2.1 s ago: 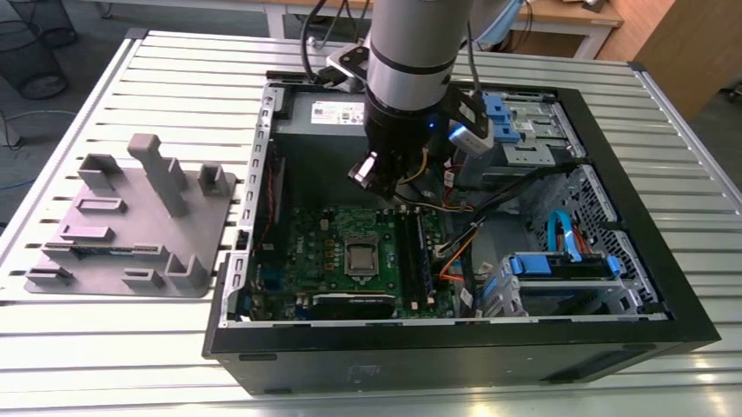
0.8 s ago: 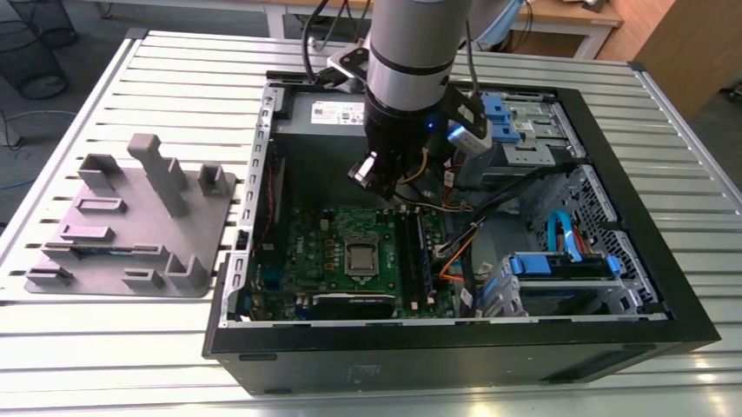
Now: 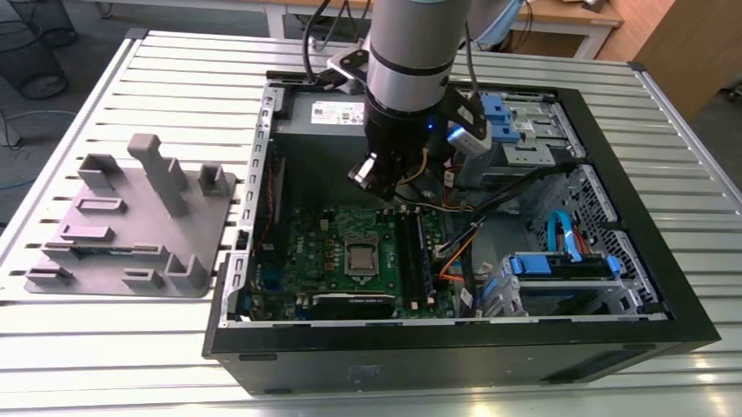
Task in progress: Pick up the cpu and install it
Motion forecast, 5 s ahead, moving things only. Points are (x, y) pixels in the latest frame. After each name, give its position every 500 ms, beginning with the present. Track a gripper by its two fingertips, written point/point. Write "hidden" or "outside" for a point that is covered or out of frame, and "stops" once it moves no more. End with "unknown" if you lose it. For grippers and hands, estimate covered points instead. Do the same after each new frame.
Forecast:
gripper: (388, 201)/(388, 201) (388, 203)/(388, 203) (389, 207)/(389, 207) (389, 210)/(389, 211) (390, 214)/(389, 214) (390, 218)/(390, 218) (390, 223)/(390, 223) stops

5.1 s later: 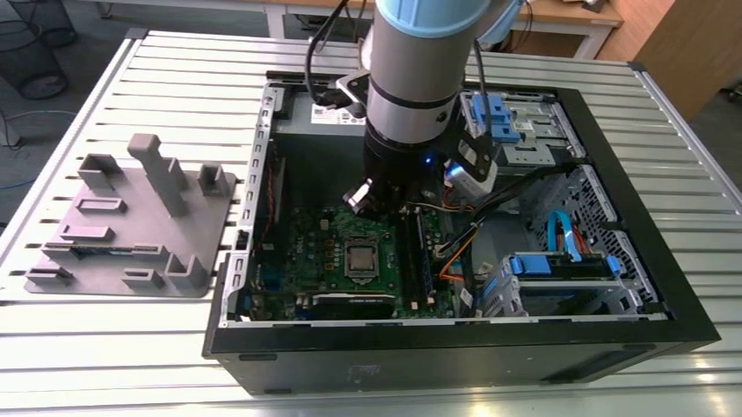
gripper: (391, 227)/(390, 227) (390, 229)/(390, 229) (388, 232)/(387, 232) (387, 235)/(387, 235) (387, 238)/(387, 238) (387, 241)/(387, 241) (387, 243)/(387, 243) stops

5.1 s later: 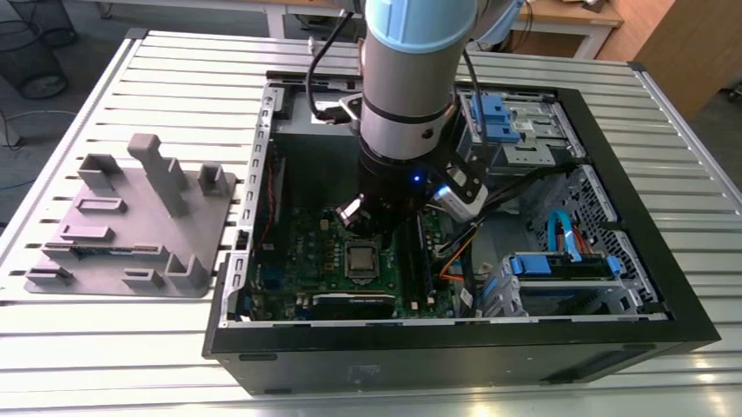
gripper: (387, 249)/(386, 249) (387, 254)/(387, 254) (387, 257)/(386, 258) (387, 258)/(386, 258) (387, 259)/(386, 259) (388, 261)/(387, 262) (388, 266)/(388, 266) (389, 270)/(388, 270) (389, 274)/(388, 274) stops

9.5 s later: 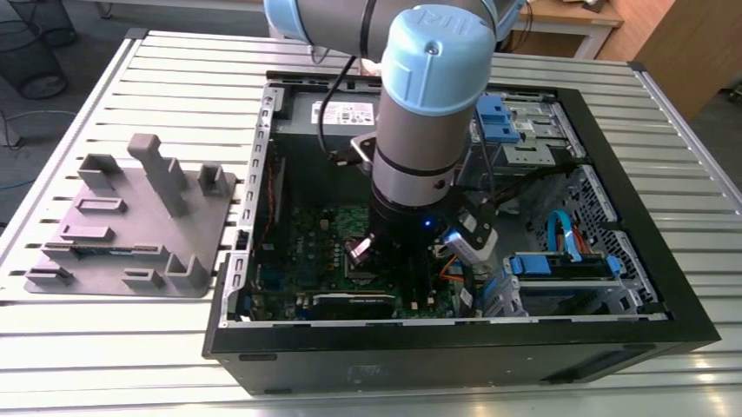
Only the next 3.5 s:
gripper: (396, 283)/(396, 283) (397, 283)/(396, 283) (397, 282)/(397, 282) (398, 277)/(398, 277) (400, 272)/(399, 272) (397, 271)/(397, 271) (389, 267)/(388, 267) (377, 264)/(377, 265)

